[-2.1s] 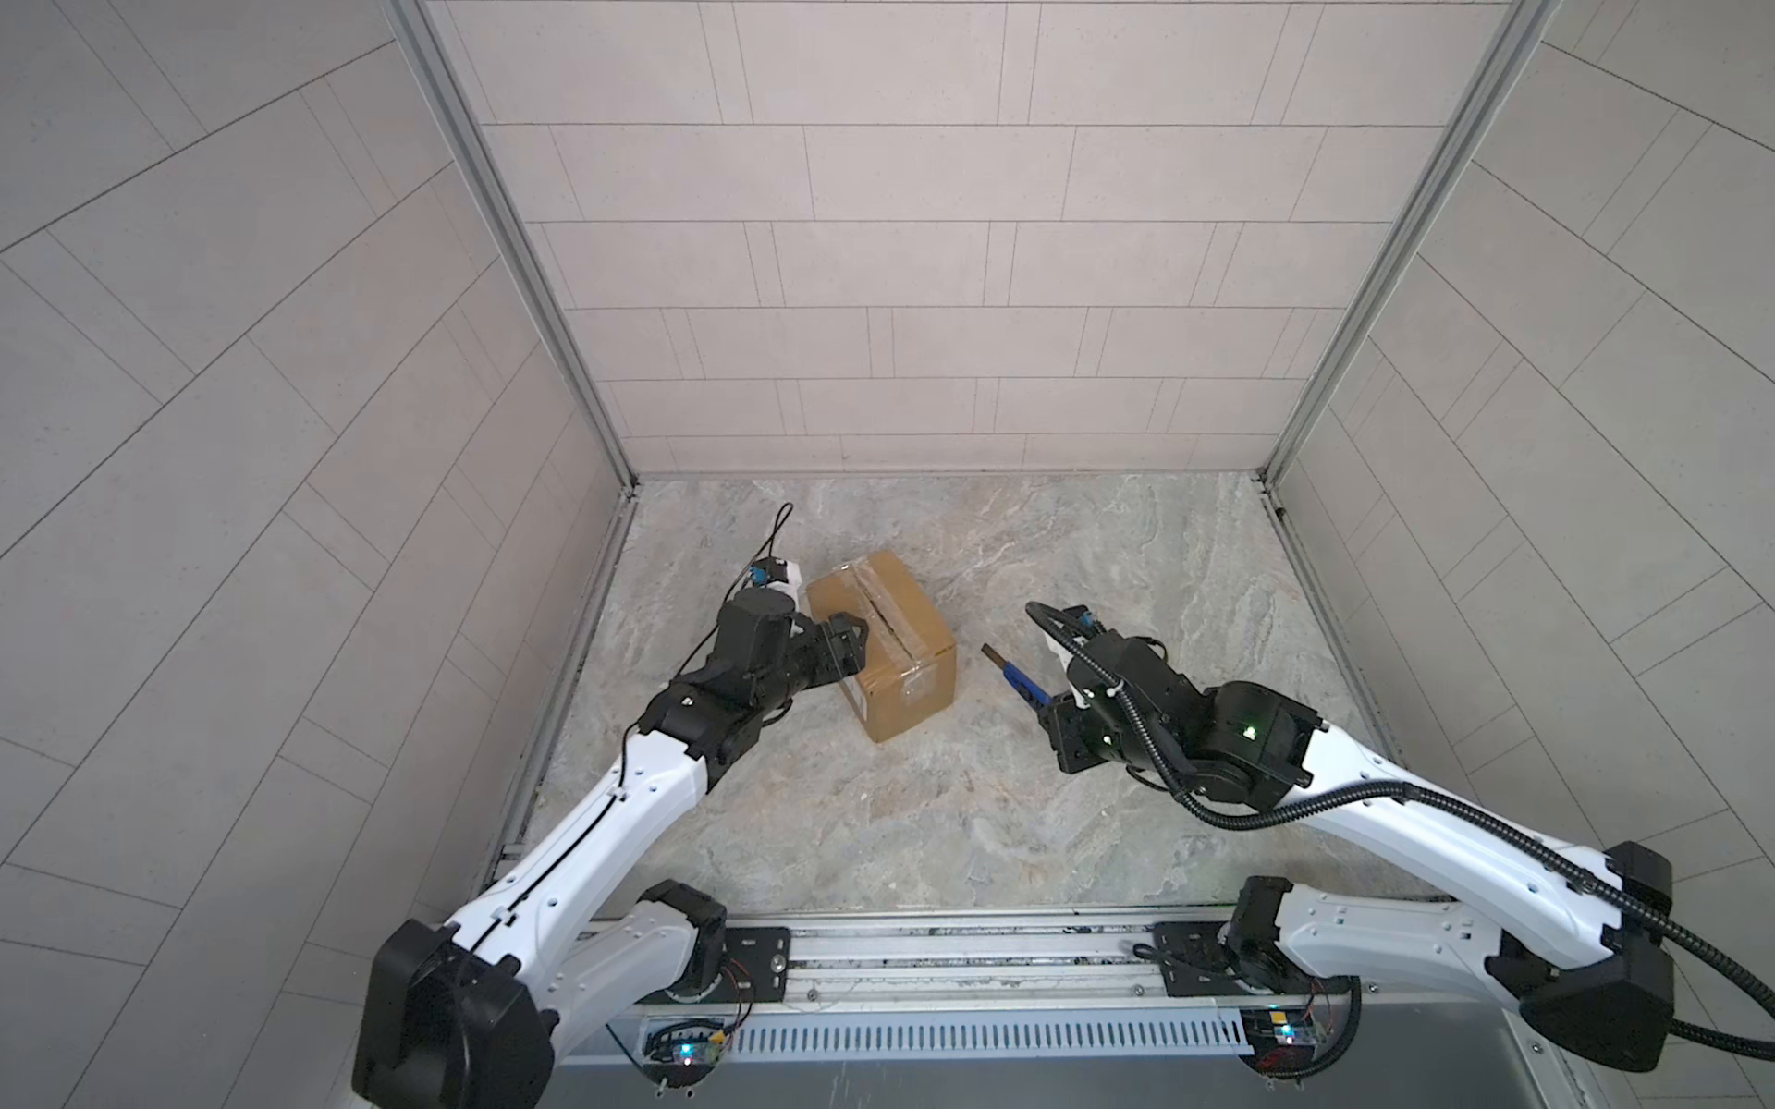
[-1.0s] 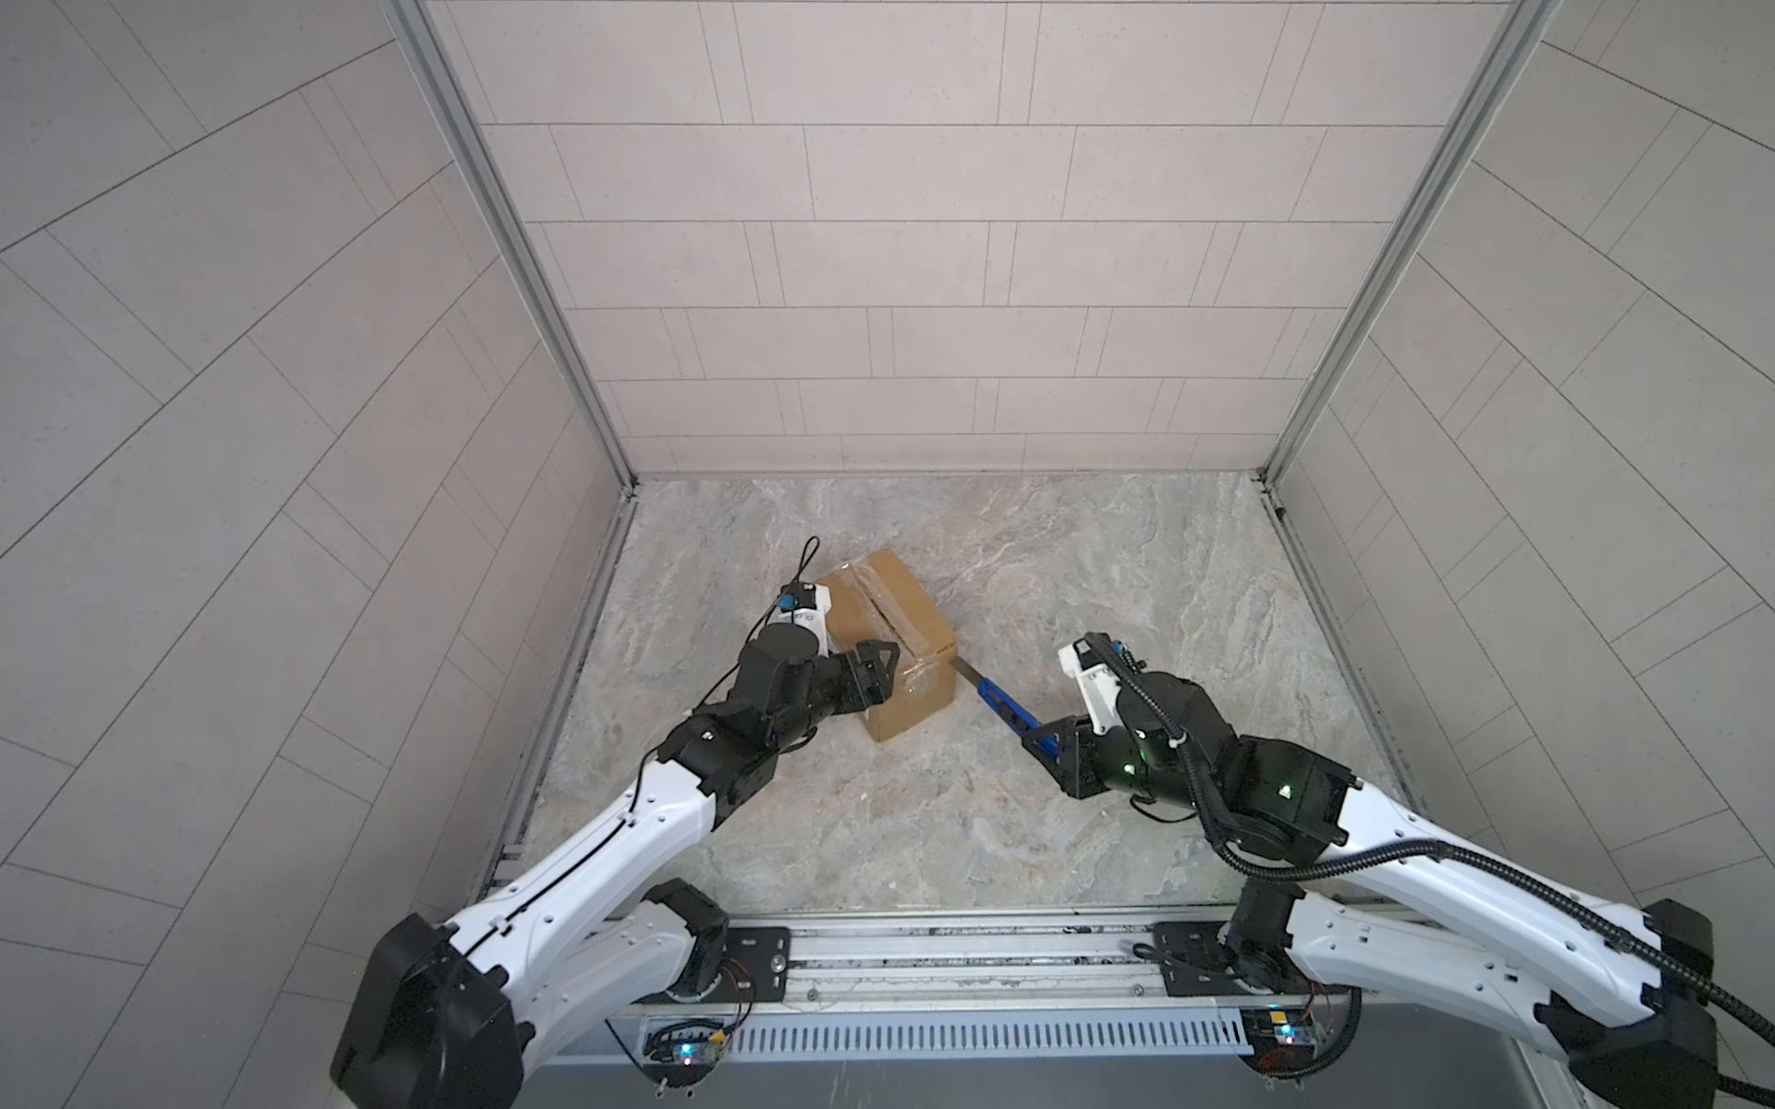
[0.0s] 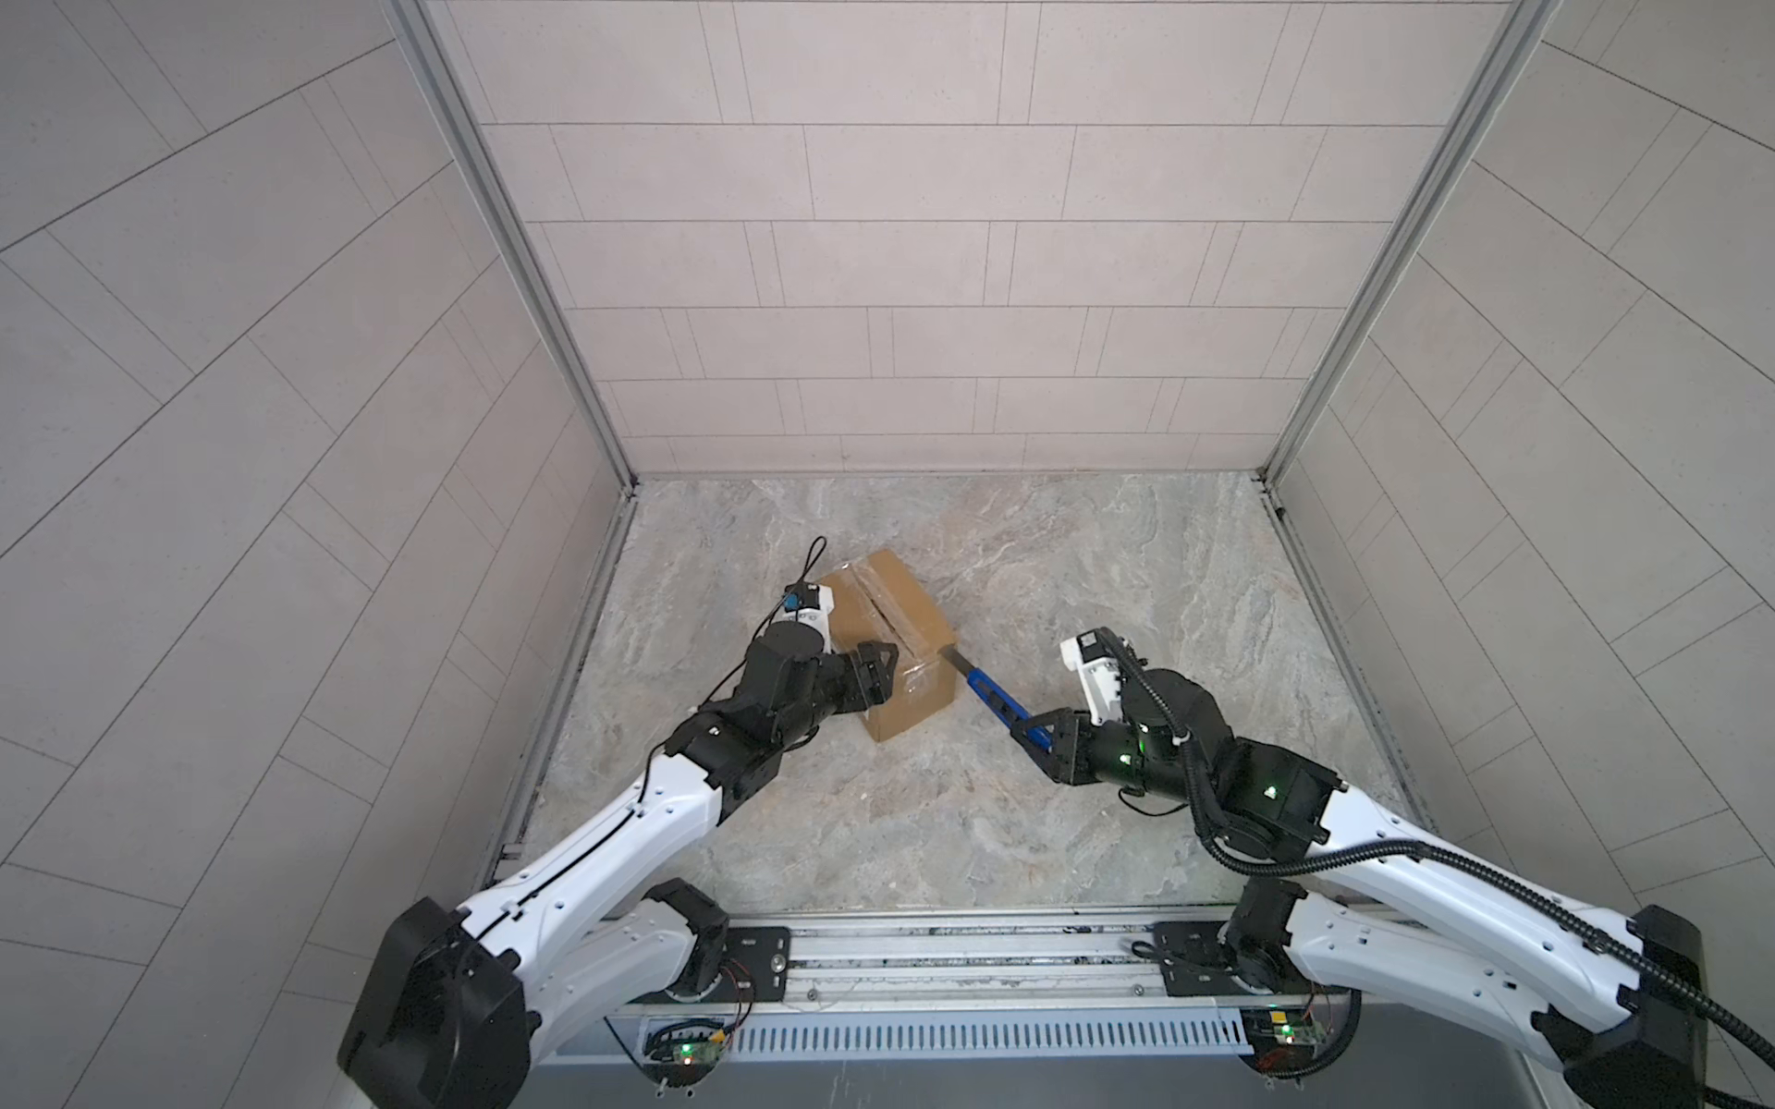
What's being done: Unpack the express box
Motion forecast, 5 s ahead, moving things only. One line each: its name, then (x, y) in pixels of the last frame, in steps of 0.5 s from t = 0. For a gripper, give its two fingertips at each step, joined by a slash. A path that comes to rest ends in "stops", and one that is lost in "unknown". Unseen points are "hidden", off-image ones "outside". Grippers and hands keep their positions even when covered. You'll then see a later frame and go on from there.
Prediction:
right gripper: (1026, 743)/(1040, 724) (1028, 743)/(1042, 724) (1027, 745)/(1041, 726) (1024, 744)/(1040, 724) (1016, 740)/(1033, 721) (1007, 737)/(1023, 717) (1000, 733)/(1017, 714) (997, 730)/(1013, 711) (994, 727)/(1010, 708) stops

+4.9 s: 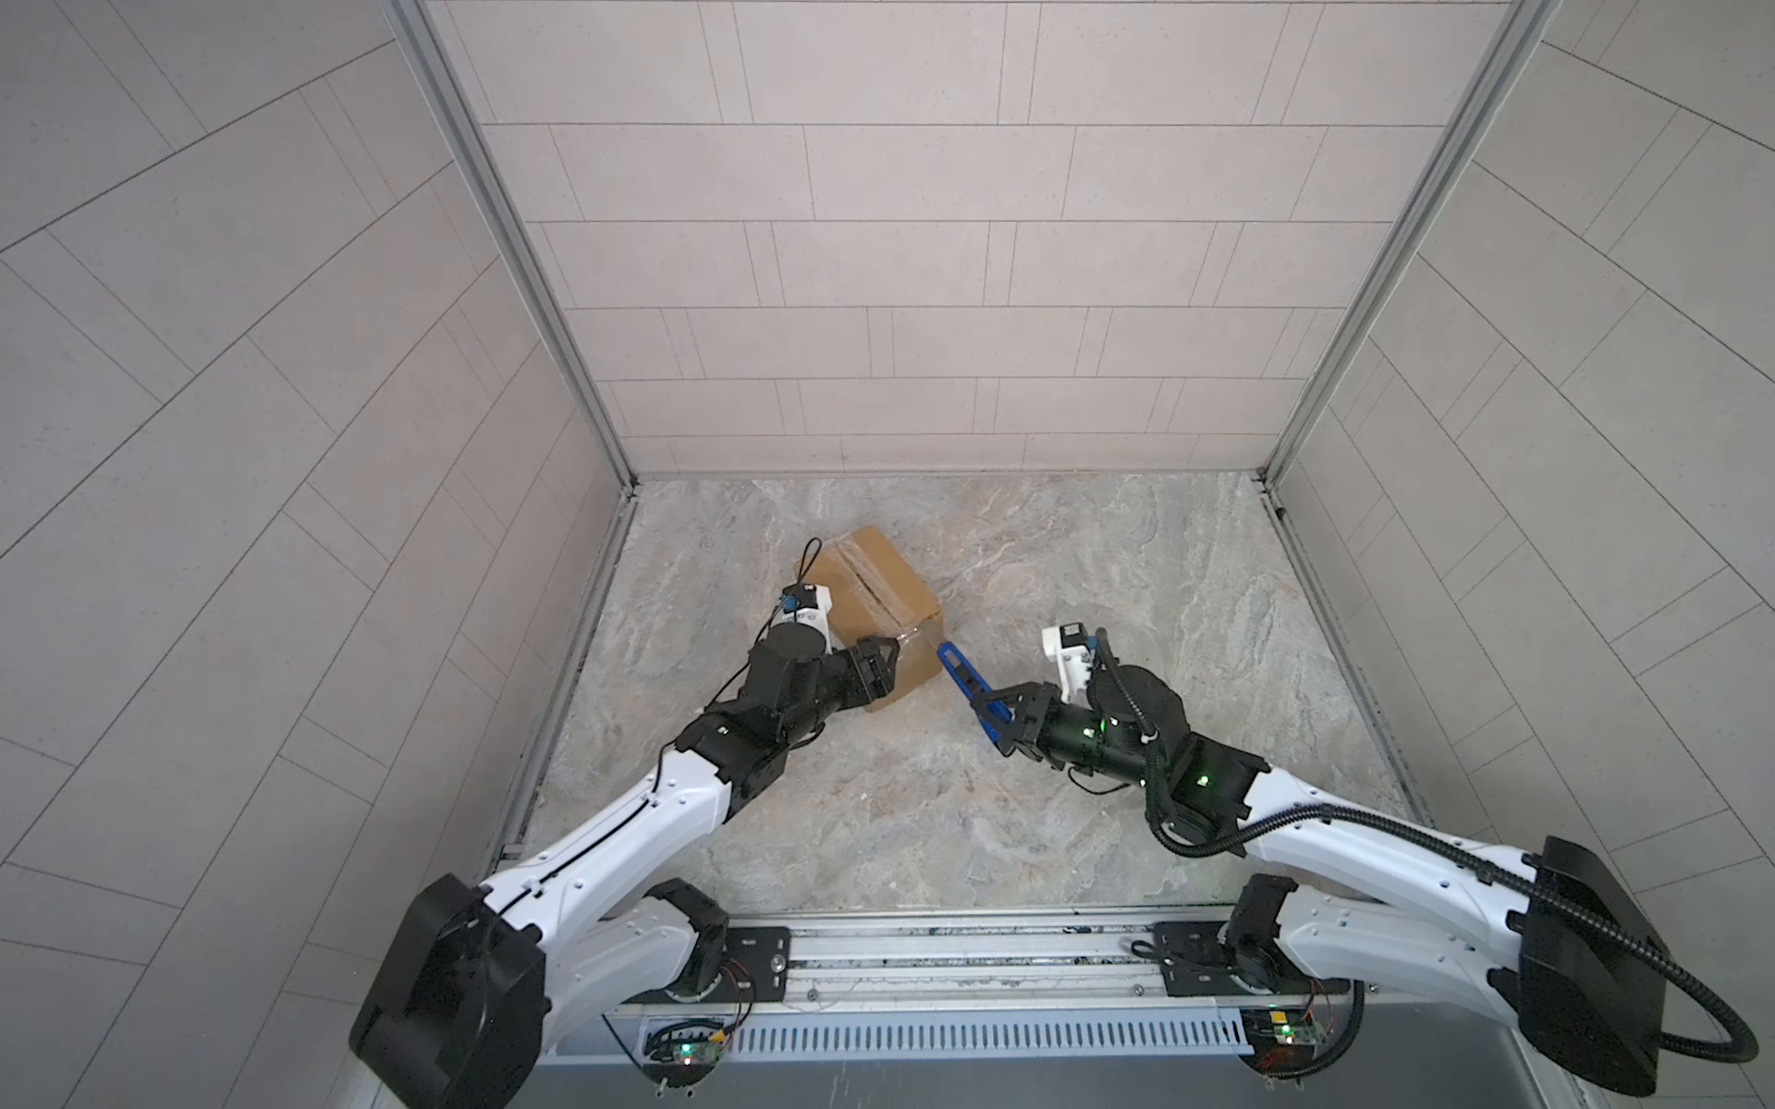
blue utility knife: (973, 693) (979, 693) (973, 685) (970, 682) (967, 681) (962, 676) (958, 674) (955, 671) (953, 670) (947, 665) (939, 661)
left gripper: (899, 640)/(890, 688) (874, 621)/(871, 668) (879, 615)/(876, 660) (879, 615)/(876, 660) (879, 615)/(876, 659) (877, 610)/(872, 654) (865, 597)/(861, 640) (854, 585)/(851, 627) stops
right gripper: (985, 718)/(1001, 699) (990, 718)/(1007, 699) (985, 710)/(1001, 690) (981, 707)/(998, 688) (978, 706)/(994, 686) (973, 701)/(989, 682) (969, 699)/(986, 679) (966, 696)/(982, 677) (963, 694)/(980, 674) (955, 687)/(972, 668) (948, 683)/(964, 664)

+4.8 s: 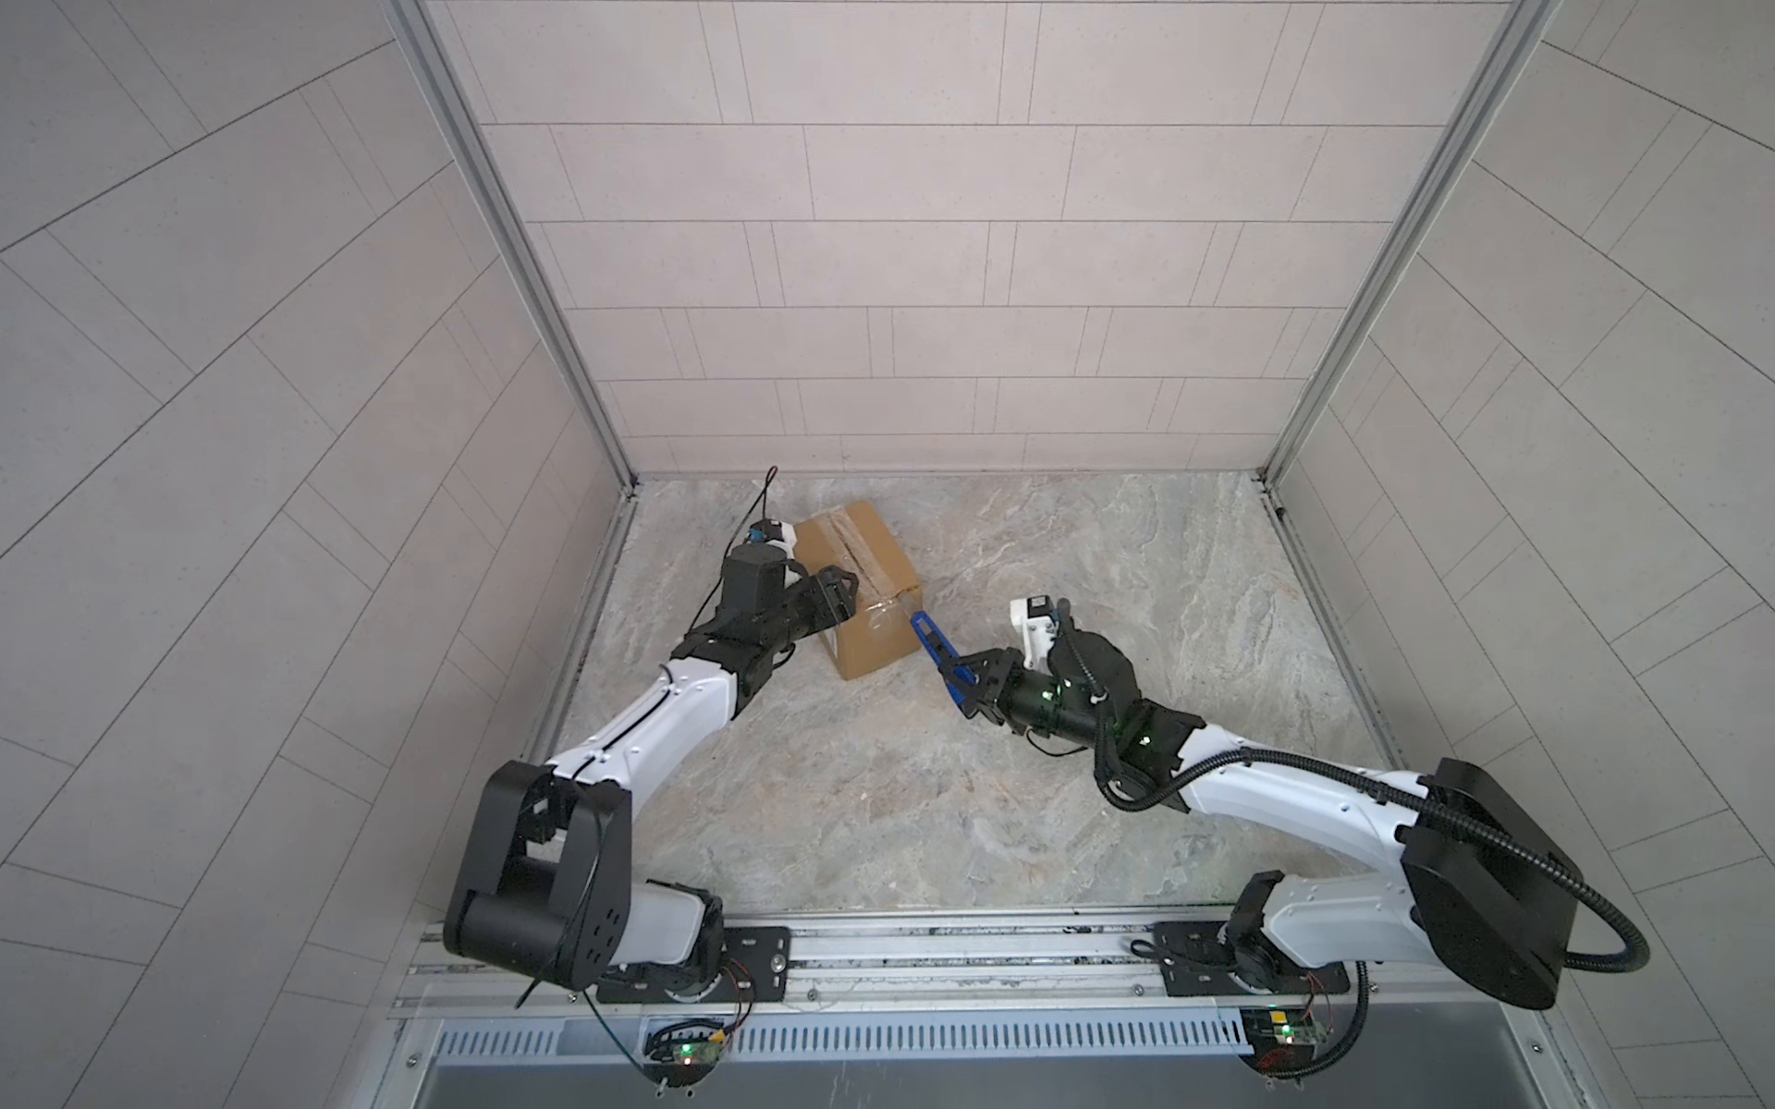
brown cardboard box: (857, 591) (859, 588) (878, 588) (891, 597) (899, 602) (915, 593) (918, 593) (930, 601) (942, 608) (972, 625) (999, 620)
blue utility knife: (940, 660) (938, 662) (931, 667) (927, 670) (926, 671) (960, 660) (962, 660) (989, 670) (1016, 679) (1069, 689) (1100, 677)
left gripper: (857, 574)/(851, 615) (862, 574)/(856, 613) (874, 578)/(866, 617) (883, 582)/(875, 620) (887, 591)/(882, 632) (915, 599)/(904, 643) (929, 602)/(918, 649) (934, 598)/(923, 645) (939, 594)/(928, 641) (899, 565)/(894, 610) (897, 563)/(892, 605)
right gripper: (949, 682)/(965, 663) (946, 684)/(963, 665) (939, 691)/(956, 674) (937, 695)/(954, 676) (937, 693)/(954, 674) (965, 679)/(982, 663) (968, 679)/(985, 663) (996, 691)/(1013, 674) (1024, 704)/(1041, 685) (1075, 714)/(1092, 694) (1104, 699)/(1120, 681)

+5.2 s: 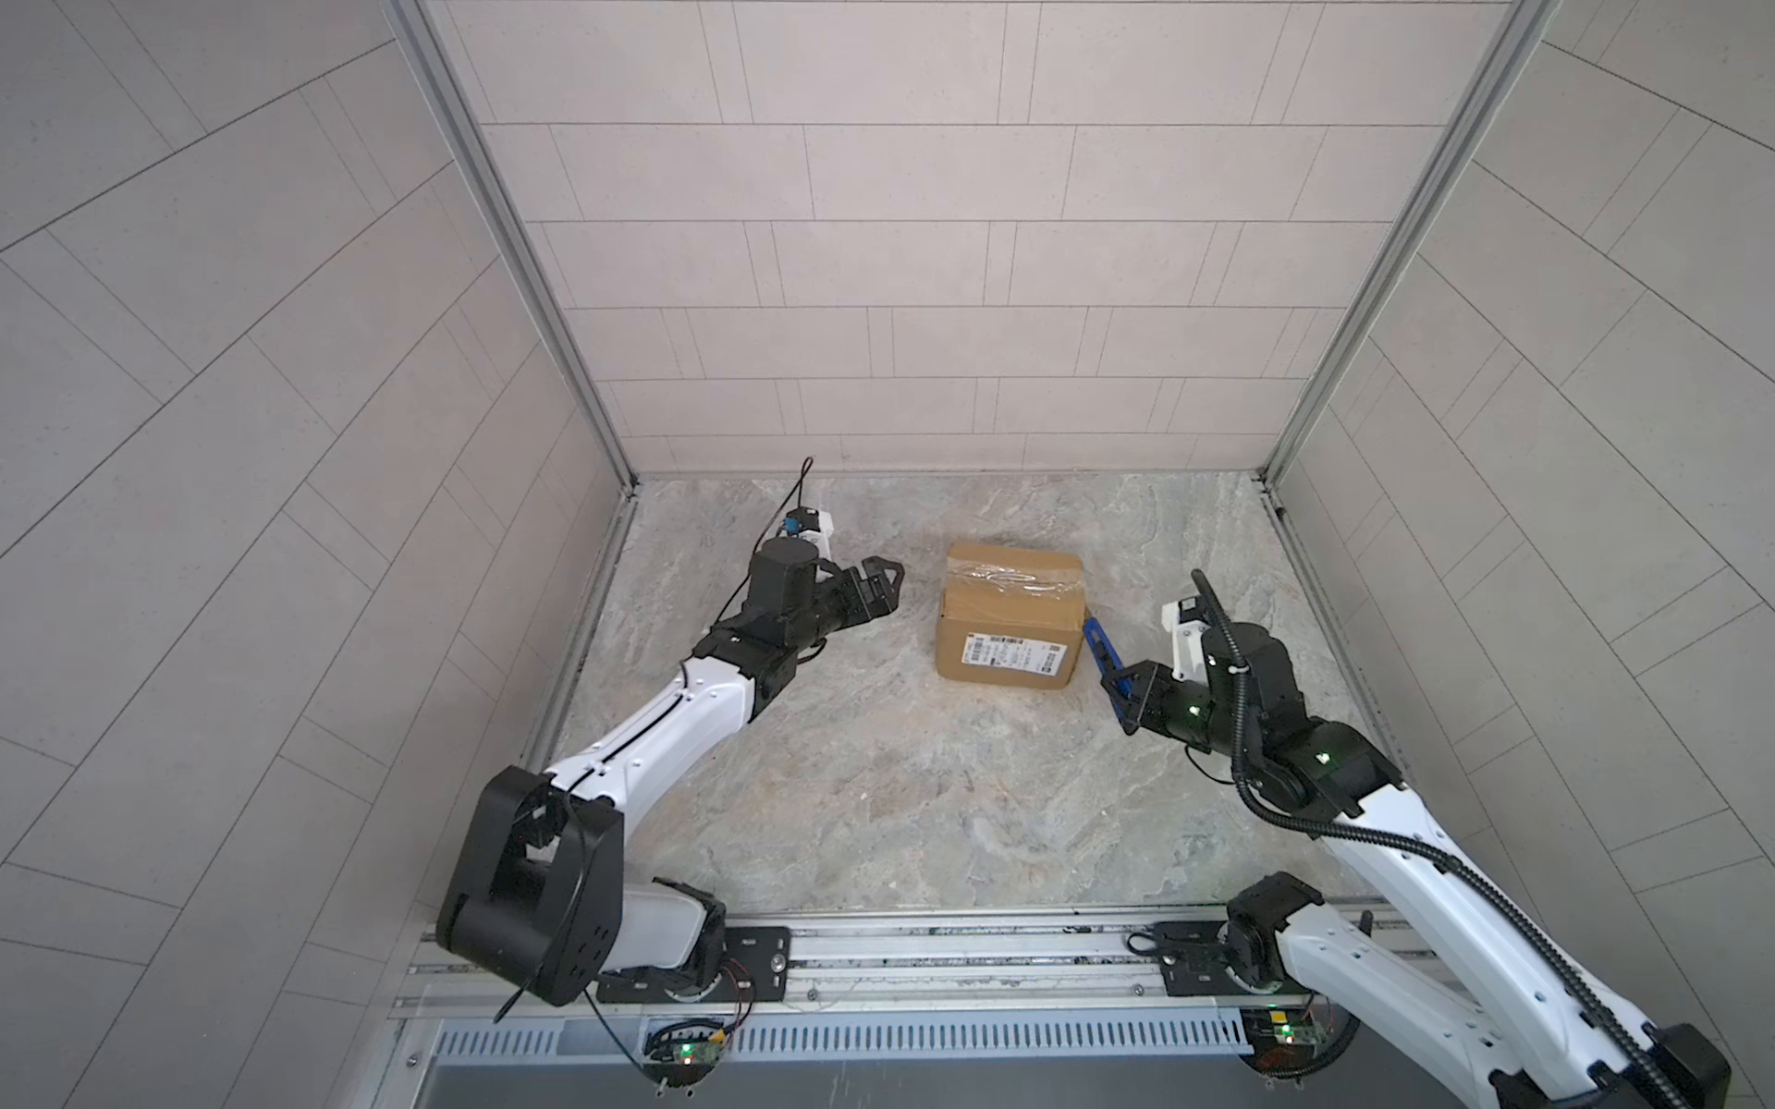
brown cardboard box: (1009, 615) (976, 613) (979, 613) (978, 612) (964, 603) (937, 591) stops
blue utility knife: (1109, 671) (1079, 668) (1093, 674) (1117, 669) (1072, 626) (1032, 568) (1067, 597) (1070, 664) (1043, 643) (1022, 607) (1029, 612)
left gripper: (901, 566)/(896, 607) (946, 579)/(935, 621) (943, 588)/(935, 629) (932, 589)/(923, 630) (936, 603)/(923, 642) (948, 641)/(930, 681) (878, 586)/(870, 631) (877, 546)/(868, 585) (897, 558)/(884, 597) (917, 585)/(900, 624) (935, 600)/(916, 644)
right gripper: (1112, 690)/(1129, 674) (1084, 690)/(1101, 671) (1104, 701)/(1120, 682) (1120, 693)/(1137, 677) (1075, 650)/(1092, 634) (1037, 590)/(1053, 573) (1071, 621)/(1088, 604) (1078, 694)/(1095, 677) (1049, 670)/(1066, 653) (1027, 632)/(1044, 616) (1033, 636)/(1050, 619)

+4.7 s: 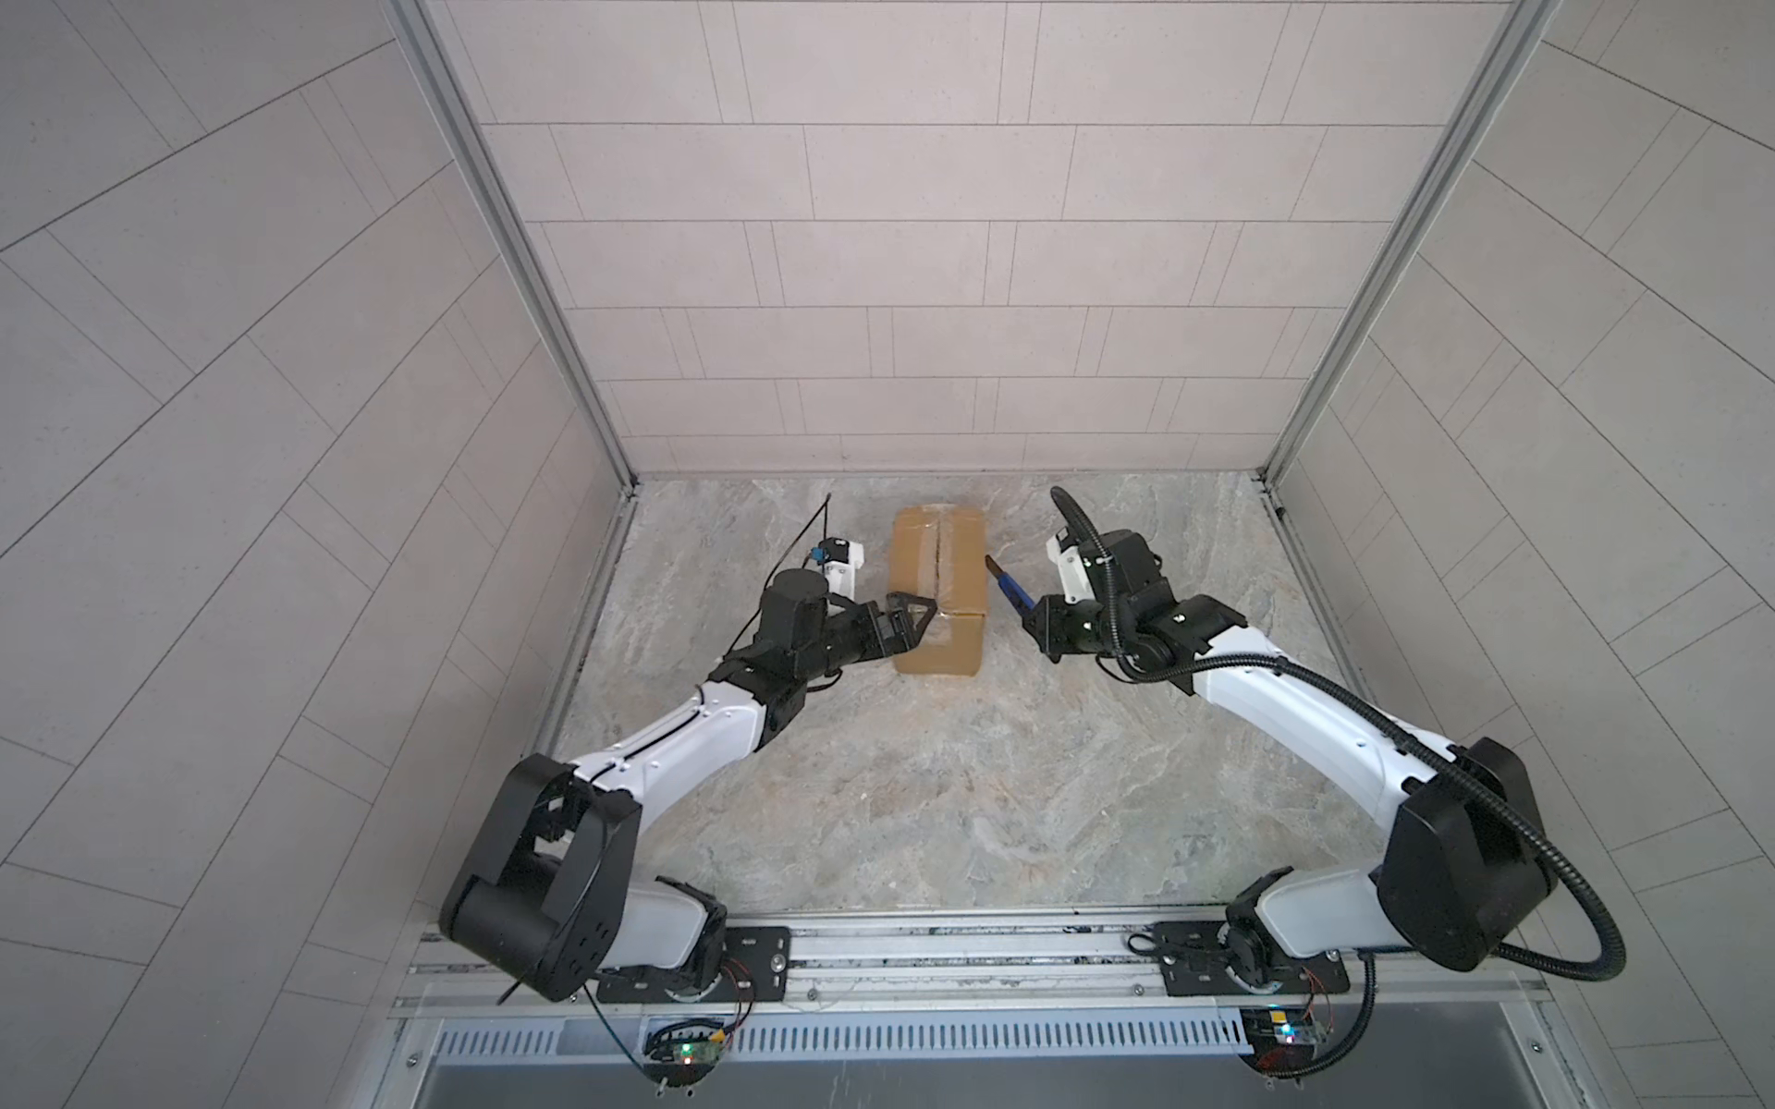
blue utility knife: (1021, 602) (1034, 618) (1051, 634) (1061, 649) (1050, 663) (1040, 676) stops
right gripper: (1023, 624)/(1040, 607) (1040, 644)/(1057, 627) (1060, 663)/(1077, 646) (1073, 680)/(1089, 663) (1065, 695)/(1081, 676) (1057, 710)/(1073, 690) stops

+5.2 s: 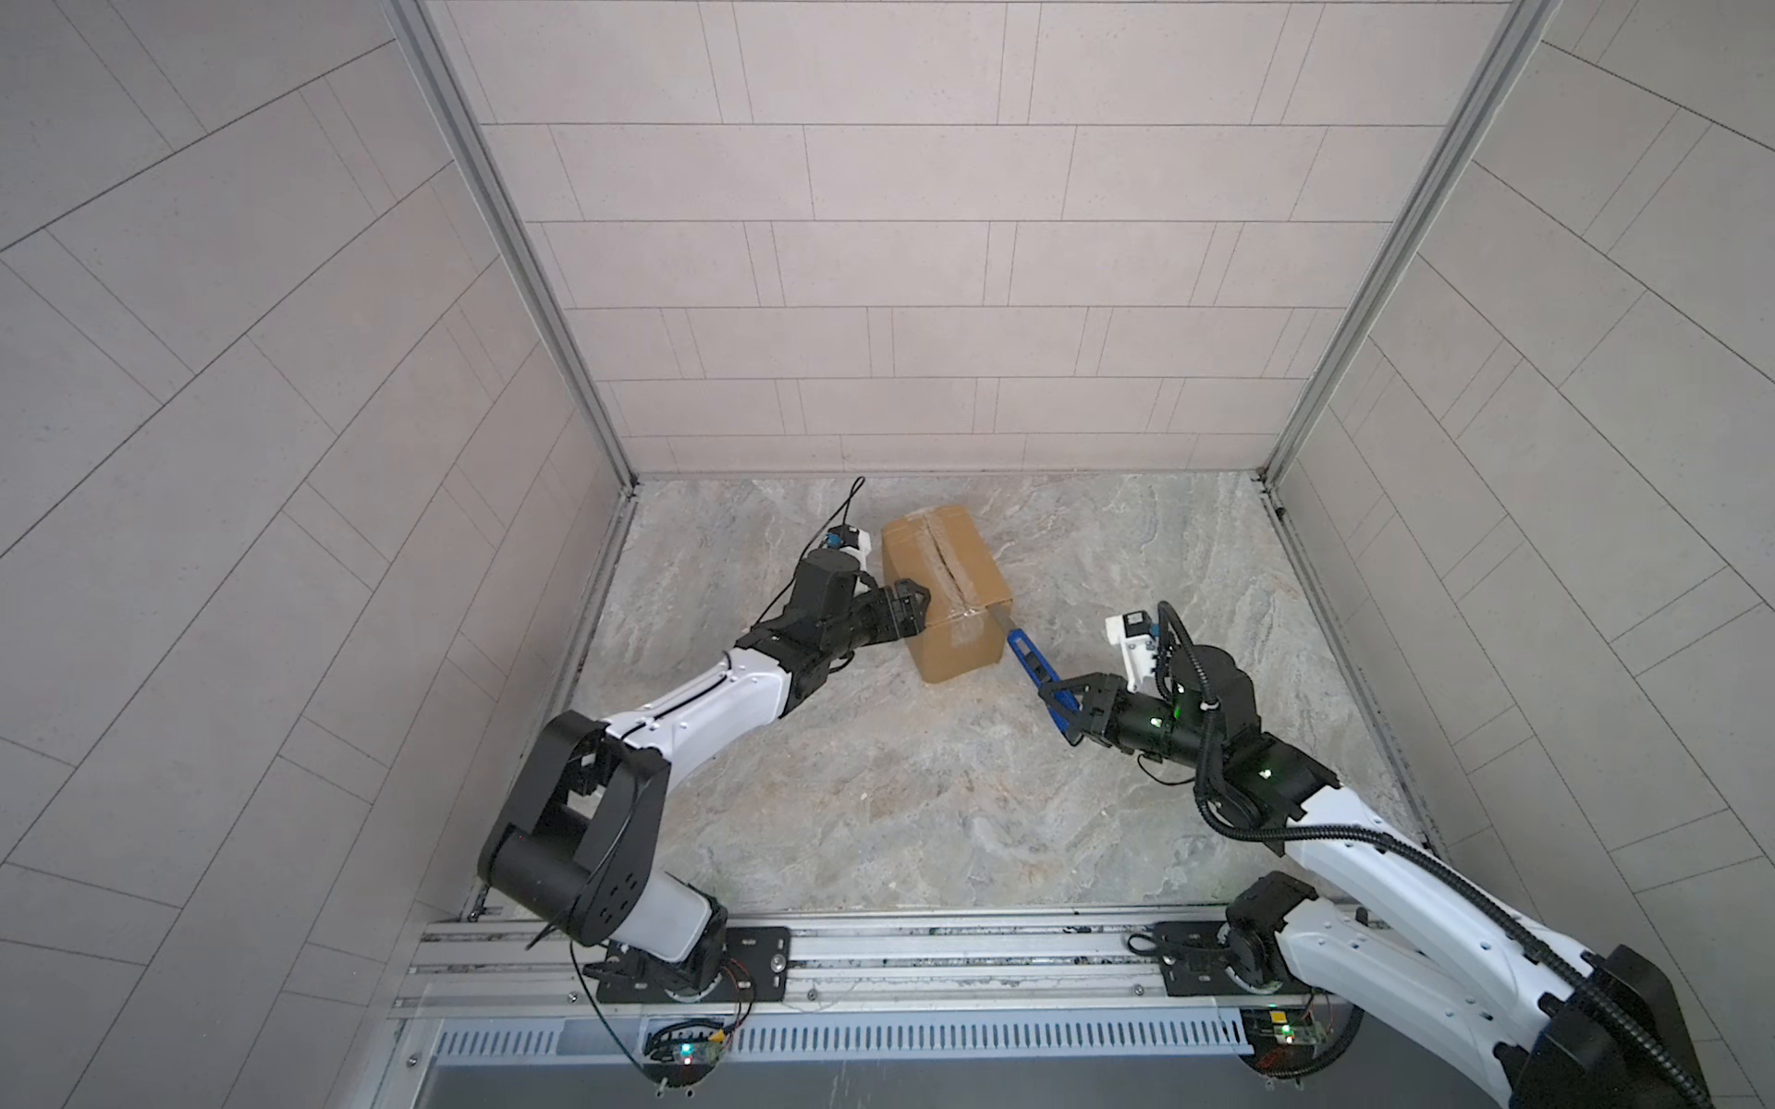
blue utility knife: (1040, 682) (1032, 680) (1025, 679) (1021, 679) (1012, 673) (1003, 671) stops
right gripper: (1051, 707)/(1068, 688) (1041, 705)/(1057, 686) (1034, 702)/(1050, 683) (1027, 701)/(1046, 682) (1019, 697)/(1037, 678) (1009, 696)/(1028, 676) (1005, 694)/(1024, 676) (995, 693)/(1015, 676) (989, 691)/(1008, 674) (991, 692)/(1010, 675) (1002, 699)/(1021, 682)

